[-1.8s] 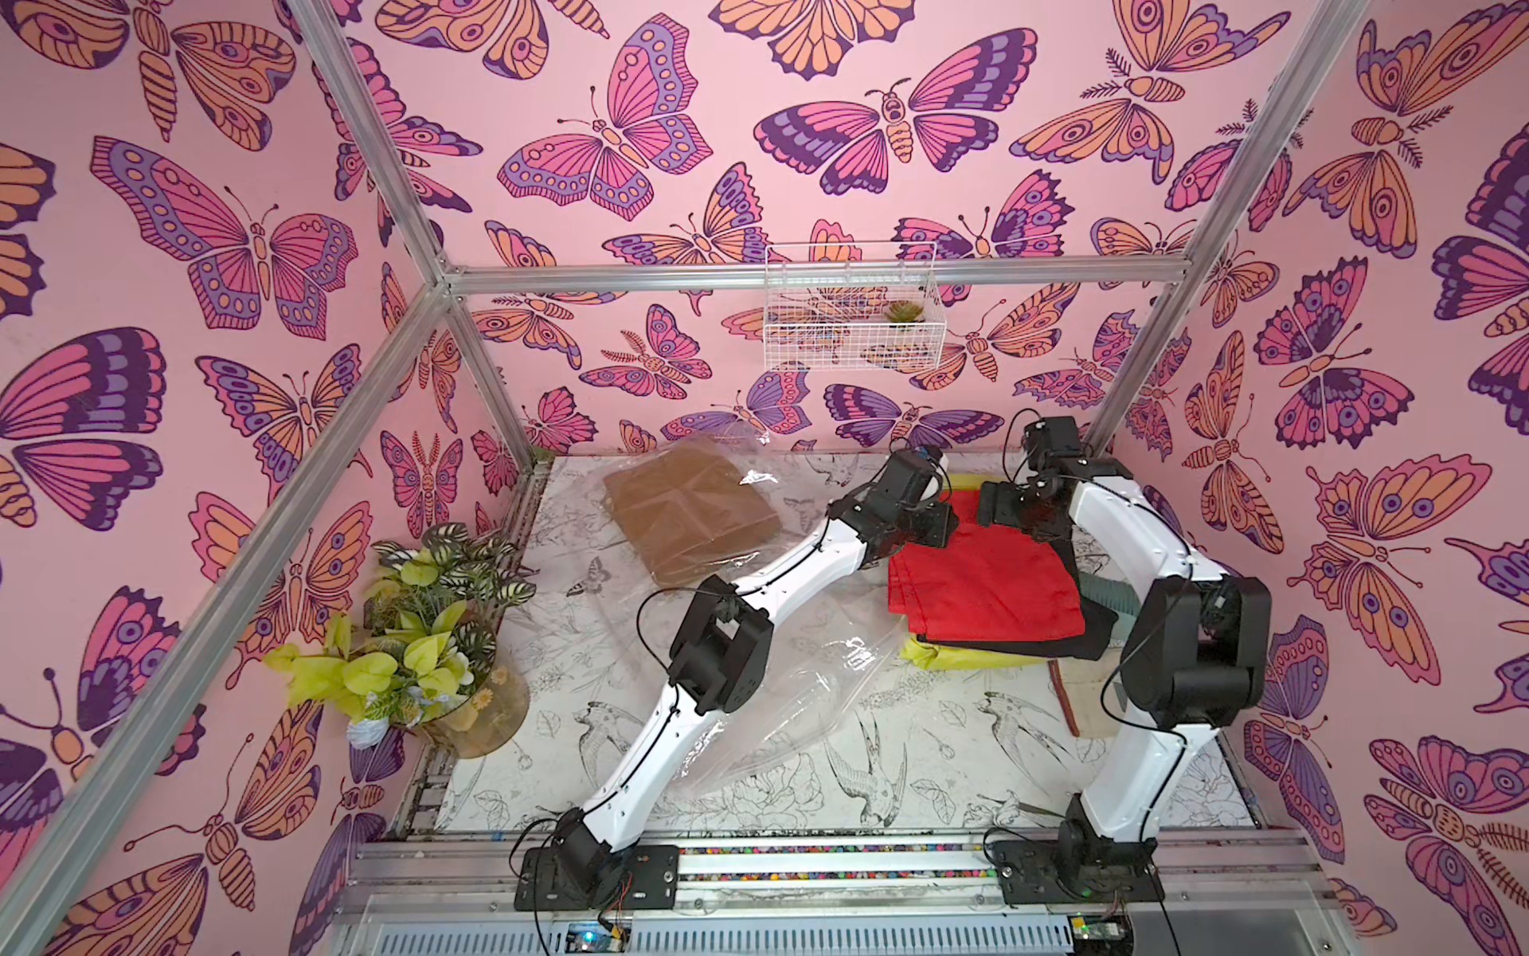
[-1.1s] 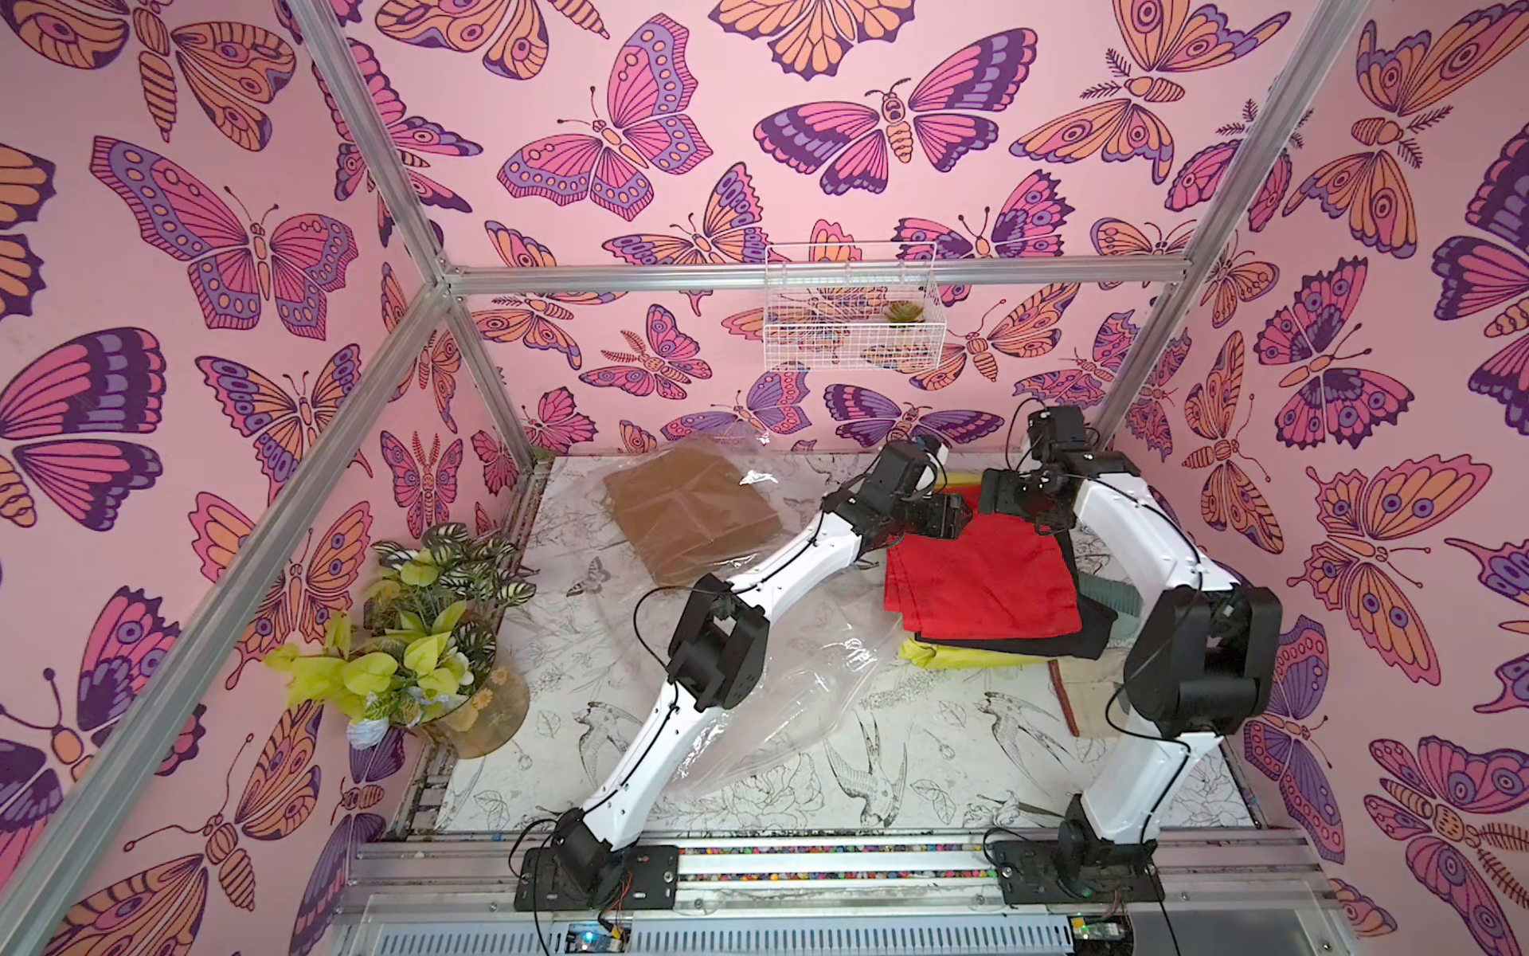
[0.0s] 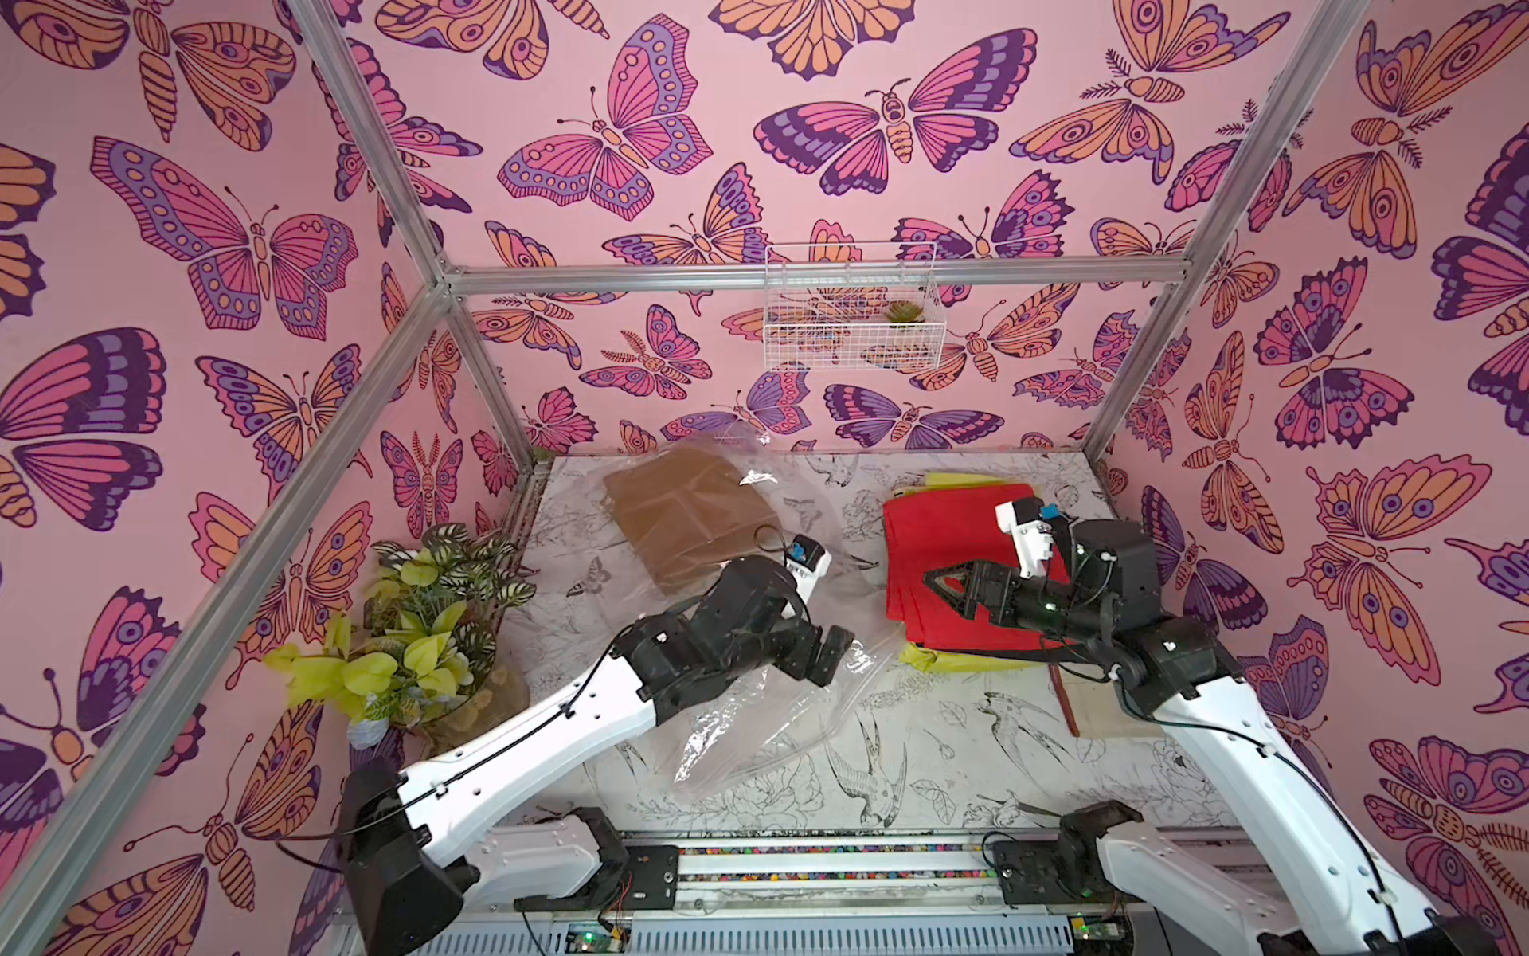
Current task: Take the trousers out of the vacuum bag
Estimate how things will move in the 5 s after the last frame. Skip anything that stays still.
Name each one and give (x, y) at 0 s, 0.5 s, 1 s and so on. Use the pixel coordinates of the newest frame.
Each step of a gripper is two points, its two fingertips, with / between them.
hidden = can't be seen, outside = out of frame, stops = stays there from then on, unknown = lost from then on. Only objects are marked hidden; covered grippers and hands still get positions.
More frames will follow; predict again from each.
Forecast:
clear plastic vacuum bag: (736, 612) (732, 607) (731, 603) (725, 599) (720, 596) (718, 593) (716, 589) (715, 582) stops
robot's left gripper: (790, 604)/(849, 638) (765, 676)/(821, 717) (769, 698)/(781, 706) (773, 665)/(774, 665) (775, 643)/(776, 643) (772, 635)/(773, 635) (772, 633)/(773, 634) stops
robot's right gripper: (925, 577)/(961, 585) (924, 618)/(950, 624) (915, 664)/(936, 669) (844, 707)/(875, 695) (763, 718)/(787, 708) (746, 697)/(767, 698) (749, 622)/(764, 633) (749, 588)/(762, 602) (752, 555)/(763, 569) (751, 540)/(762, 555) (741, 525)/(753, 542)

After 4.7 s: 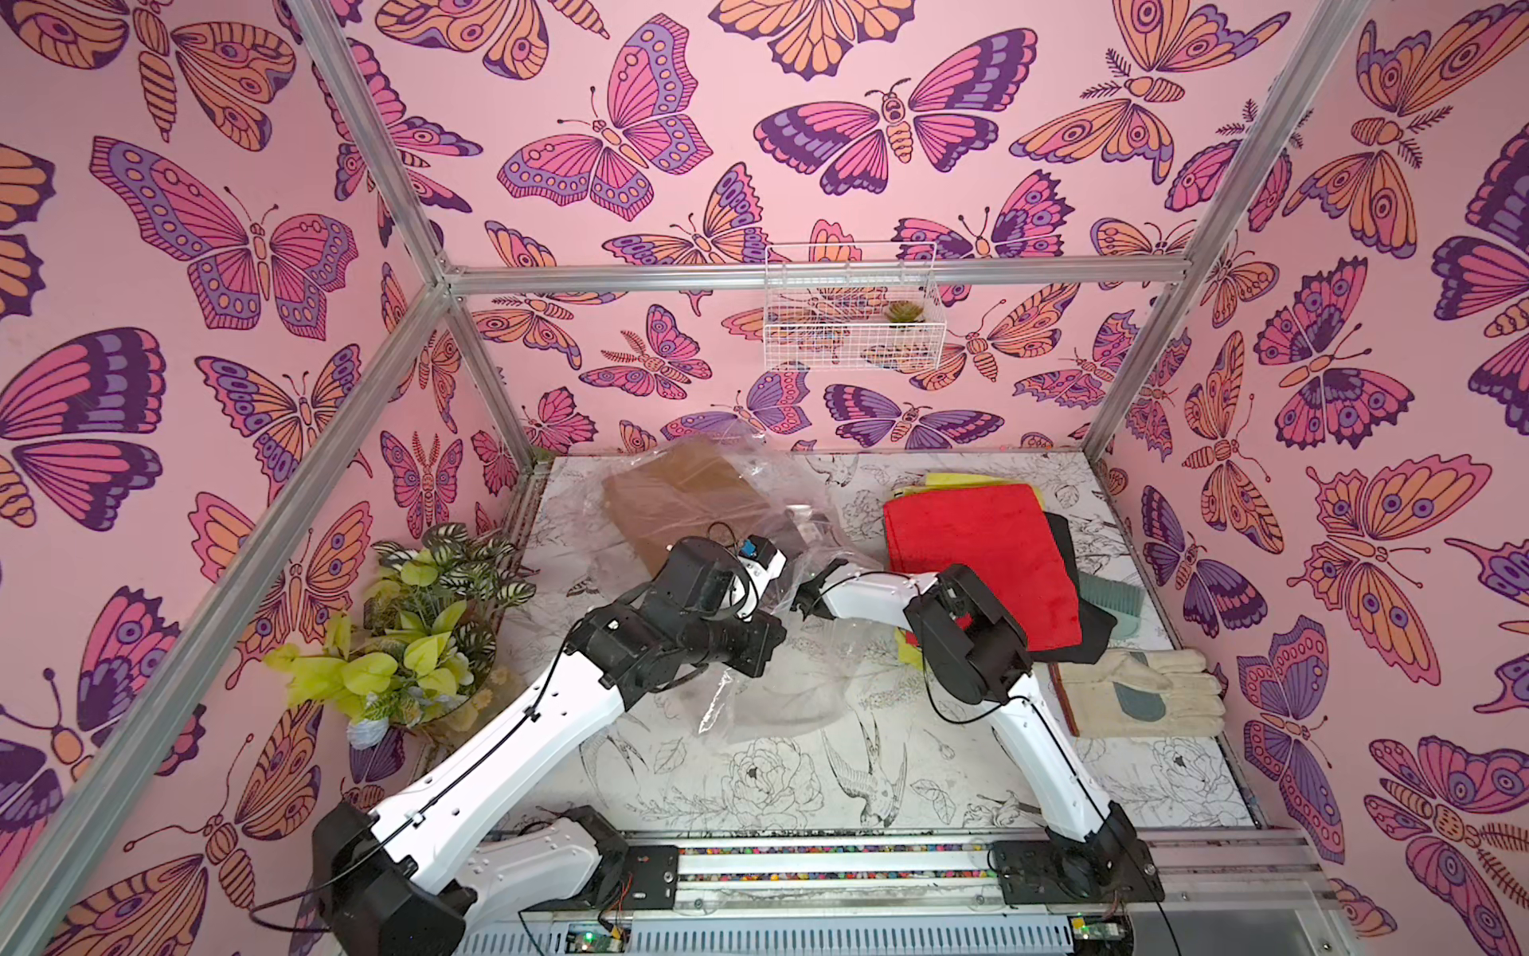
brown folded trousers: (686, 509) (682, 505) (678, 501) (679, 510) (684, 532) (693, 547) (693, 547) (693, 548) (691, 550) (689, 553) (696, 581)
robot's right gripper: (750, 537)/(761, 552) (740, 524)/(751, 539) (737, 527)/(738, 529) (739, 536)/(740, 538) (750, 566)/(751, 568) (765, 581)/(772, 588) (767, 579)/(782, 596) (761, 573)/(776, 591) (749, 559)/(760, 575) (751, 567)/(754, 571) (753, 585)/(757, 588)

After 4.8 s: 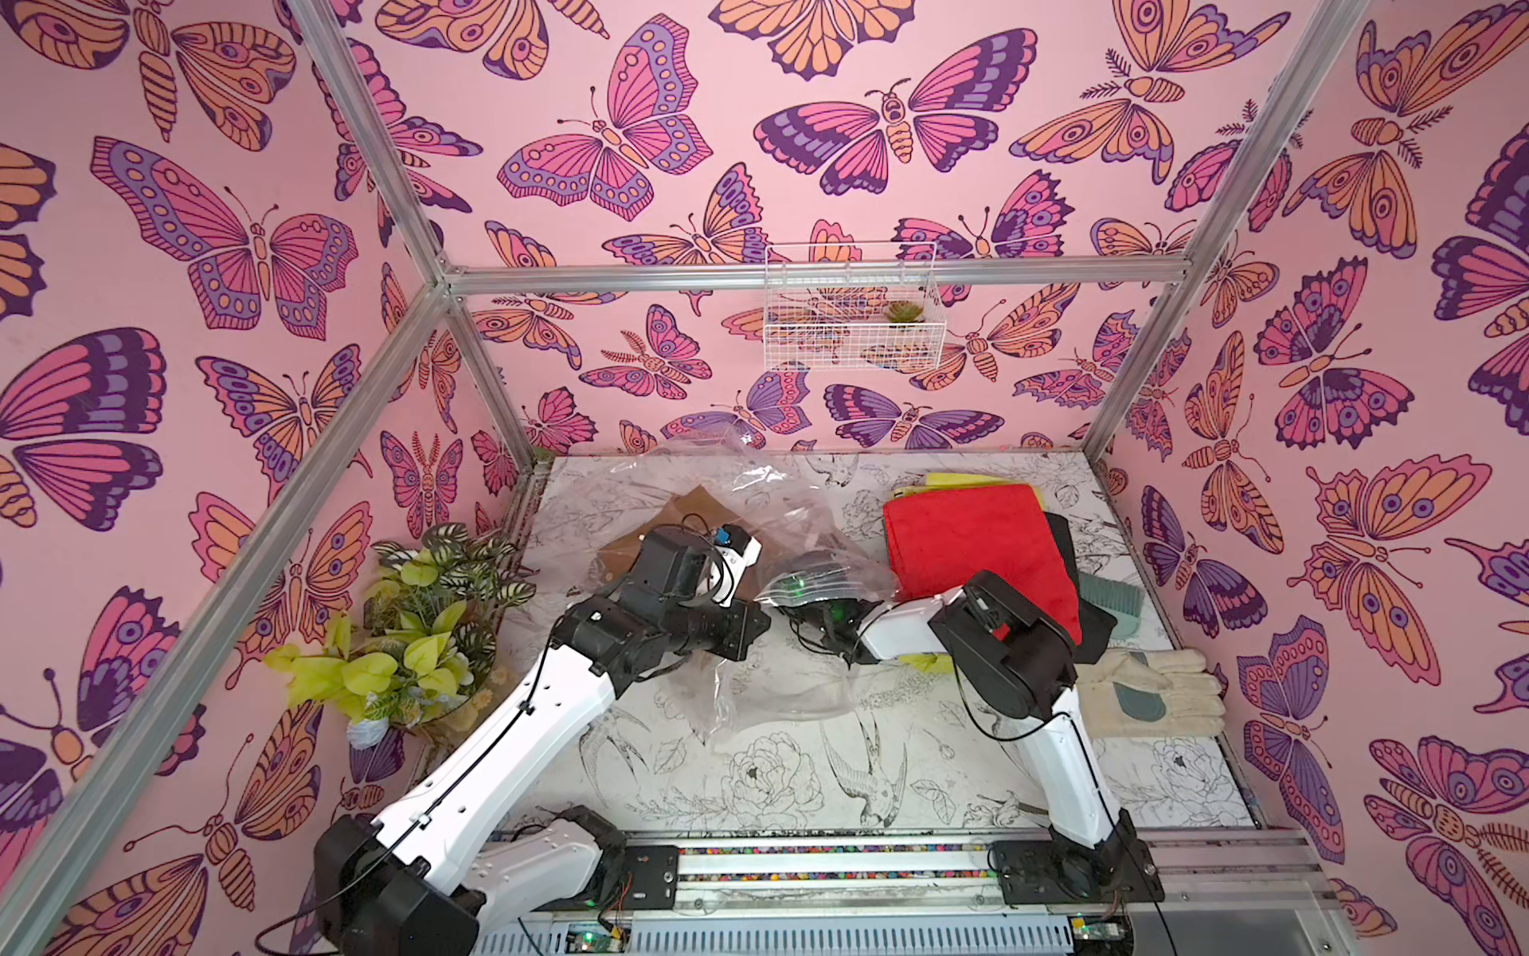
brown folded trousers: (688, 554) (706, 616) (721, 635) (749, 652) (768, 659) (786, 666) (811, 670) (842, 671) (872, 671) (865, 651) (859, 635)
robot's left gripper: (767, 622)/(768, 622) (763, 609)/(764, 609) (758, 606)/(759, 606) (757, 620)/(758, 620) (769, 621)/(770, 621) (795, 606)/(795, 606) (793, 604)/(794, 604) (780, 626)/(781, 626) (745, 638)/(745, 638) (722, 611)/(749, 614) (769, 632)/(834, 661)
robot's right gripper: (756, 572)/(759, 576) (756, 597)/(760, 600) (768, 606)/(774, 608) (799, 612)/(805, 613) (824, 619)/(830, 620) (839, 622)/(846, 623) (845, 627)/(853, 627) (880, 599)/(886, 601) (902, 617)/(908, 618) (875, 596)/(881, 598) (879, 576)/(885, 579)

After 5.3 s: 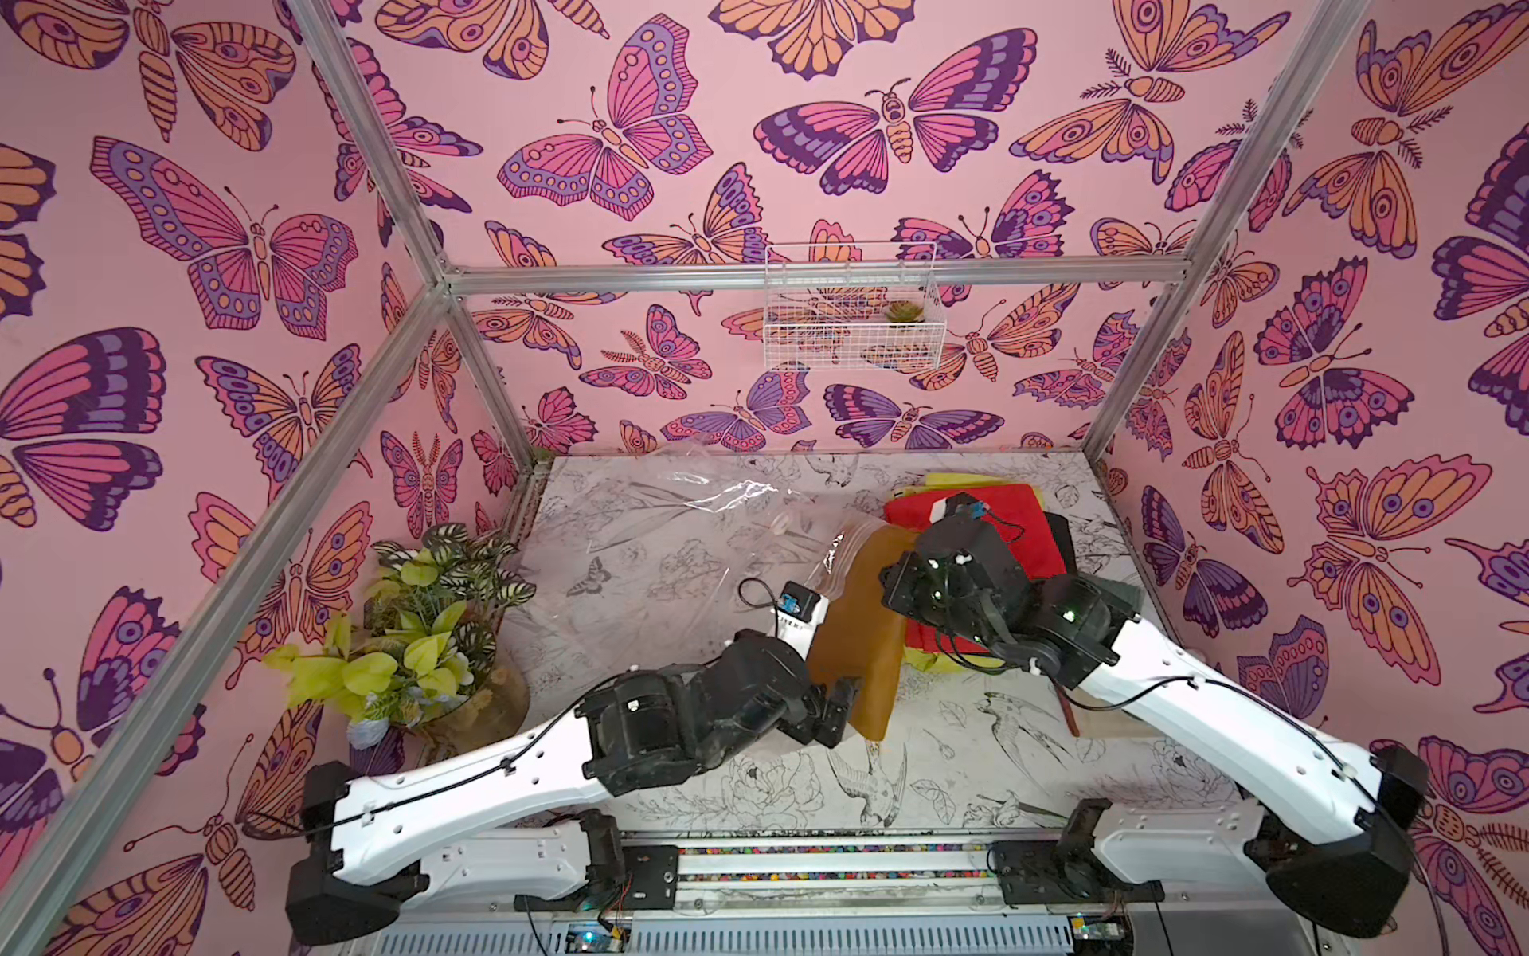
brown folded trousers: (860, 631) (869, 624) (876, 617) (884, 617) (915, 602) (954, 582) (993, 539) (1033, 487) (1043, 452) (1021, 437) (999, 424)
robot's left gripper: (790, 645)/(859, 680) (838, 651)/(907, 683) (878, 665)/(891, 670) (881, 669)/(889, 674) (894, 669)/(902, 678) (953, 653)/(960, 663) (1015, 624)/(1021, 635) (1037, 557)/(1044, 567) (998, 478)/(1005, 487) (966, 448)/(971, 456) (941, 401)/(947, 408)
robot's right gripper: (882, 574)/(889, 577) (886, 572)/(893, 576) (899, 571)/(905, 575) (898, 571)/(903, 574) (913, 577)/(918, 578) (968, 582)/(972, 579) (1054, 565)/(1058, 564) (1081, 515)/(1088, 516) (1033, 445)/(1042, 447) (1040, 410)/(1045, 415) (1017, 382)/(1019, 387)

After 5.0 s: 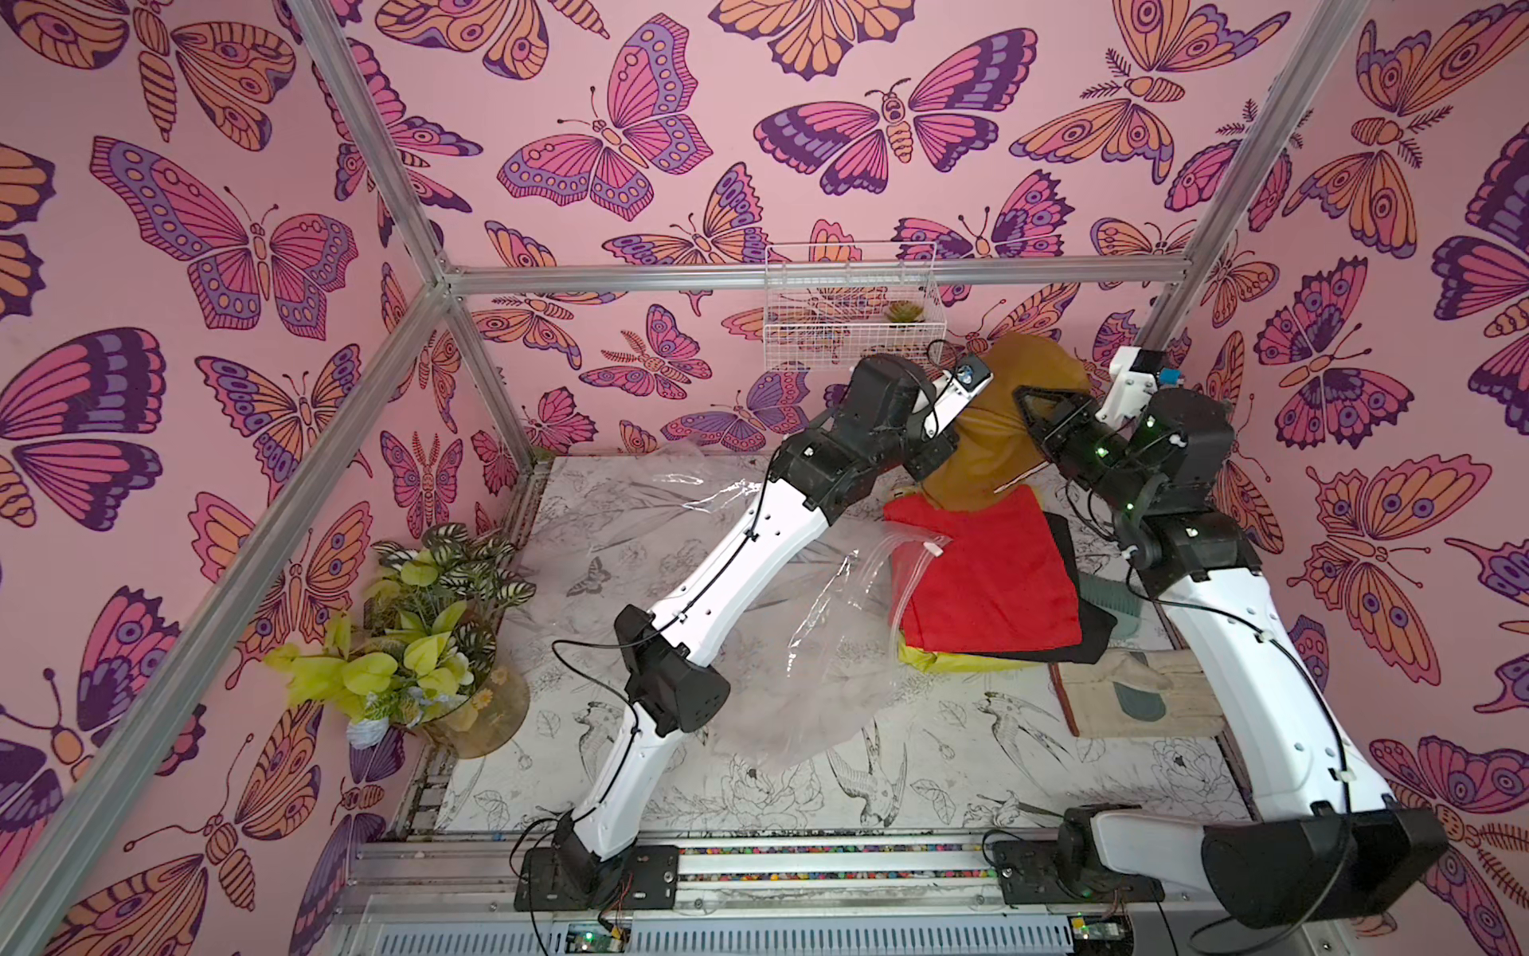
brown folded trousers: (999, 423) (1002, 444) (1006, 465) (1000, 496) (977, 545) (979, 563) stops
robot's left gripper: (945, 409)/(951, 416) (930, 381)/(936, 388) (928, 452)/(934, 458) (943, 536)/(948, 543) (936, 599)/(951, 615) (873, 591)/(925, 631) (803, 611)/(862, 640) (698, 677)/(761, 674) (668, 715)/(728, 699) (665, 683)/(722, 666) (681, 629)/(739, 621)
robot's right gripper: (1020, 390)/(1023, 394) (1007, 361)/(1008, 366) (1003, 441)/(1004, 446) (1023, 527)/(1025, 530) (1023, 602)/(1026, 608) (1053, 637)/(1085, 683) (1058, 576)/(1107, 615) (986, 538)/(1048, 551) (976, 534)/(1038, 537) (971, 524)/(1032, 525) (969, 509)/(1030, 511)

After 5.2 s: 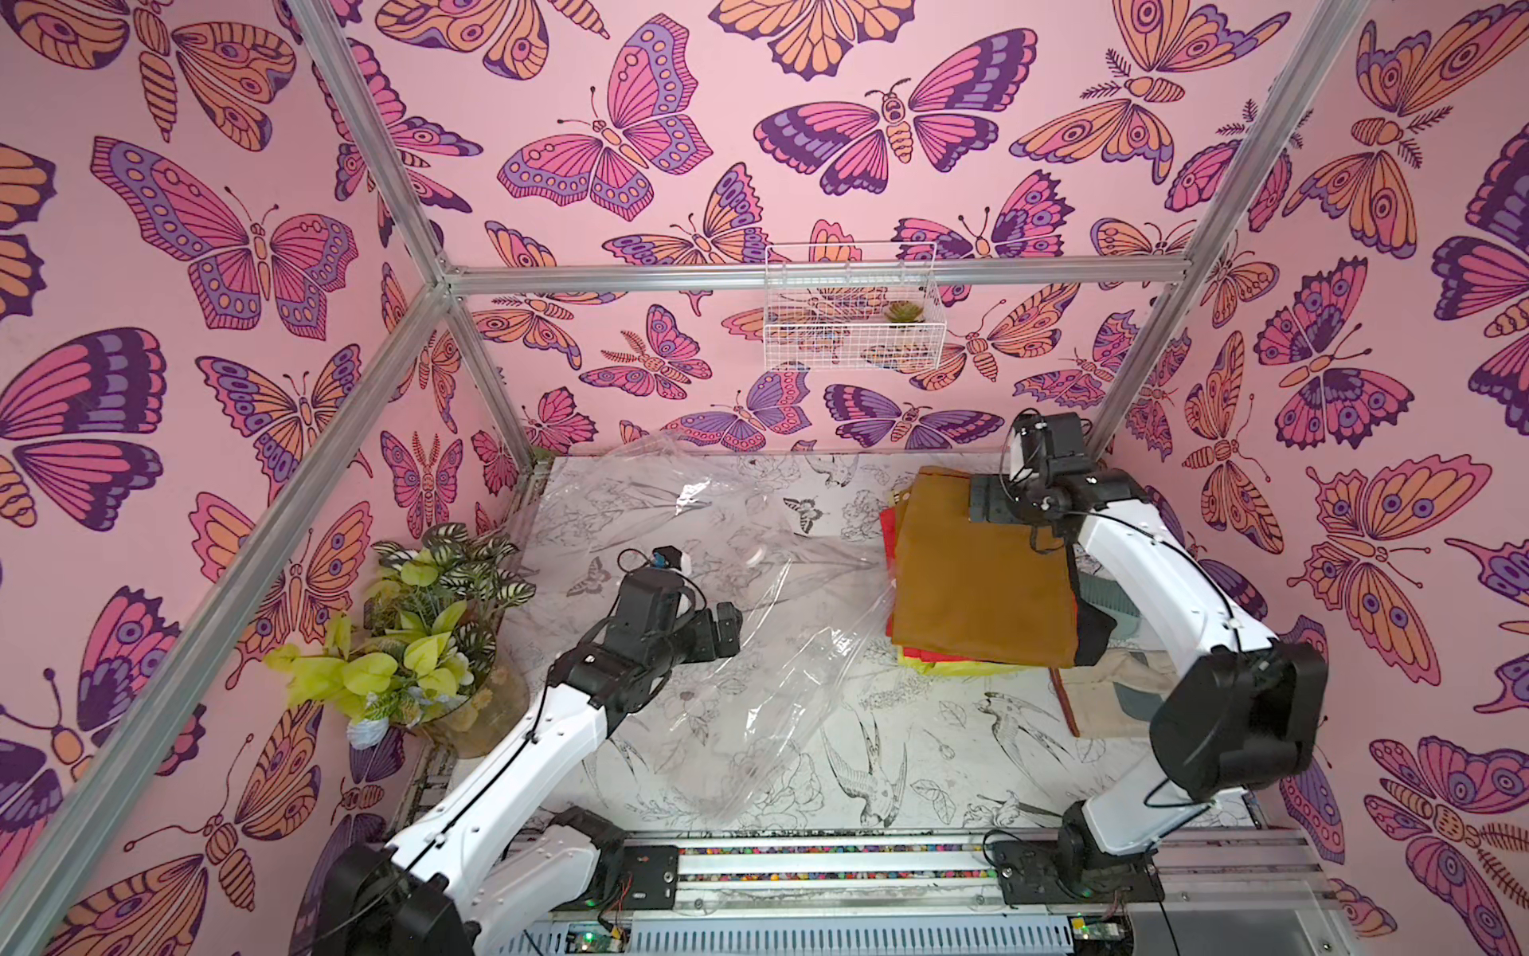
brown folded trousers: (982, 569) (980, 567) (979, 566) (979, 566) (979, 566) (981, 548) (982, 531) stops
red folded garment: (977, 576) (977, 576) (977, 576) (977, 576) (977, 576) (976, 560) stops
black folded garment: (1018, 590) (1018, 590) (1018, 590) (1018, 590) (1018, 590) (1013, 573) (1008, 557) stops
robot's left gripper: (680, 621)/(739, 616) (684, 620)/(742, 621) (710, 632)/(767, 641) (720, 639)/(778, 650) (729, 646)/(786, 658) (724, 638)/(782, 650) (718, 630)/(777, 644) (676, 609)/(740, 617) (623, 617)/(687, 614) (579, 605)/(642, 593) (585, 607)/(645, 599)
robot's right gripper: (972, 498)/(1034, 501) (1008, 555)/(1075, 567) (997, 653)/(1062, 670) (964, 689)/(1027, 704) (965, 667)/(1028, 677) (972, 632)/(1034, 640) (979, 610)/(1039, 620) (1004, 596)/(1068, 608) (1016, 596)/(1081, 610) (1014, 594)/(1079, 605) (1010, 588)/(1072, 600)

